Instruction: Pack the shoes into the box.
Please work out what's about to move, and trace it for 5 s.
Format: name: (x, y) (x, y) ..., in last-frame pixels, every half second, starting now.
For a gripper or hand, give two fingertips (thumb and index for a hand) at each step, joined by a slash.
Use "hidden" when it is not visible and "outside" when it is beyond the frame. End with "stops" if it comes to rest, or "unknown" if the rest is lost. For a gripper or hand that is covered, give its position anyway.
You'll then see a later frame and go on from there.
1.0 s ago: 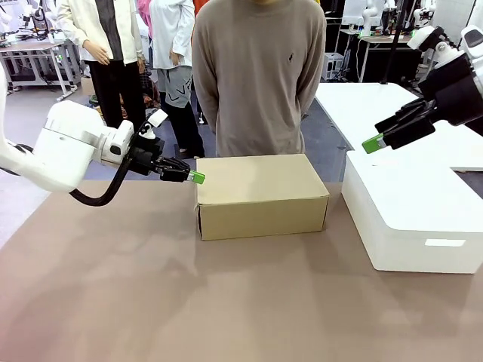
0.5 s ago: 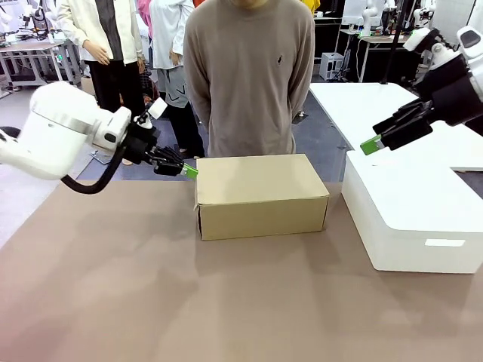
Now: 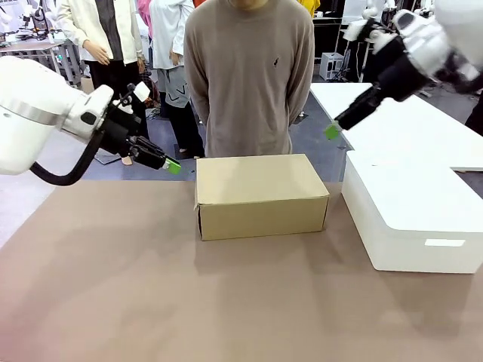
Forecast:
robot's left gripper: (180, 169)/(179, 165) (161, 172)/(155, 164) (141, 179)/(133, 166) (139, 186)/(133, 171) stops
robot's right gripper: (341, 124)/(330, 136) (308, 122)/(303, 127) (288, 132)/(288, 132) (288, 132)/(288, 132) (288, 132)/(287, 132) (276, 136)/(276, 136) (265, 150)/(265, 150) (262, 161)/(262, 161) (260, 166)/(260, 166) (264, 143)/(264, 143) (276, 148)/(276, 148)

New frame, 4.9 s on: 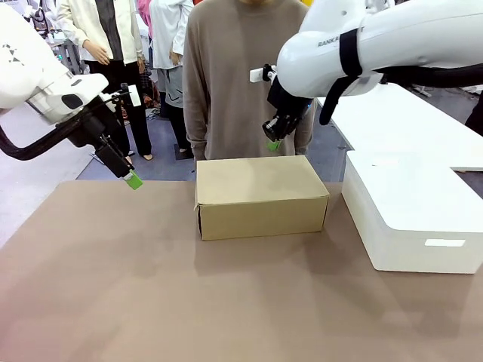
brown cardboard shoe box: (260, 198) (260, 198) (260, 198) (260, 197) (268, 188) (317, 156) (365, 124) (393, 122) stops
hand on the left: outside (198, 179)/(195, 188) (168, 164)/(173, 176) (197, 167)/(193, 194) (210, 160)/(207, 184) (271, 141)/(276, 160) (332, 121)/(345, 136) (366, 122)/(384, 136) (358, 141)/(377, 154) (267, 179)/(262, 189) (256, 182)/(251, 191)
hand on the right: outside outside (311, 159)/(325, 179) (298, 161)/(319, 174) (301, 149)/(322, 162) (329, 123)/(349, 133) (356, 97)/(376, 104) outside outside (328, 148)/(332, 148) (324, 154)/(323, 159)
robot's right gripper: (272, 146)/(272, 146) (299, 150)/(295, 153) (329, 163)/(315, 175) (344, 175)/(324, 195) (346, 180)/(326, 200) stops

